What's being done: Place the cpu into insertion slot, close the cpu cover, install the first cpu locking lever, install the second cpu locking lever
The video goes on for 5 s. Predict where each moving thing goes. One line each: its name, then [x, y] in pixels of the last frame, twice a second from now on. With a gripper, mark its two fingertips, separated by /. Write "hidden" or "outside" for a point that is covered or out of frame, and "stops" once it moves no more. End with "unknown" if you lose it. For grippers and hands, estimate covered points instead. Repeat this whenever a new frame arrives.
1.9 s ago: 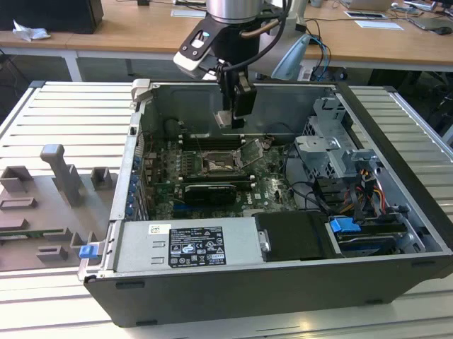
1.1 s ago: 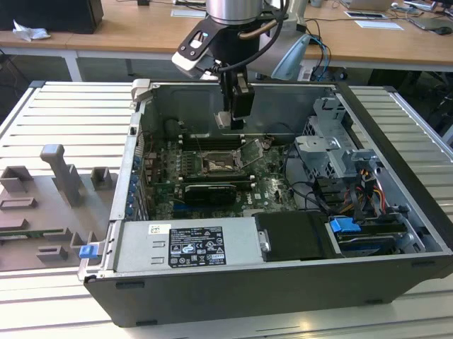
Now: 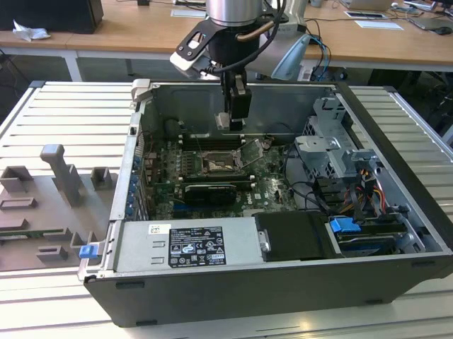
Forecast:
silver CPU chip: [230, 121] [230, 121] [230, 123] [230, 125] [230, 127] [230, 130] [229, 131] stops
gripper: [235, 131]/[231, 116] [235, 132]/[231, 116] [234, 132]/[232, 117] [234, 135]/[232, 120] [234, 138]/[231, 123] [233, 140]/[231, 125] [233, 141]/[231, 126] [233, 141]/[231, 126] [233, 142]/[231, 127] stops

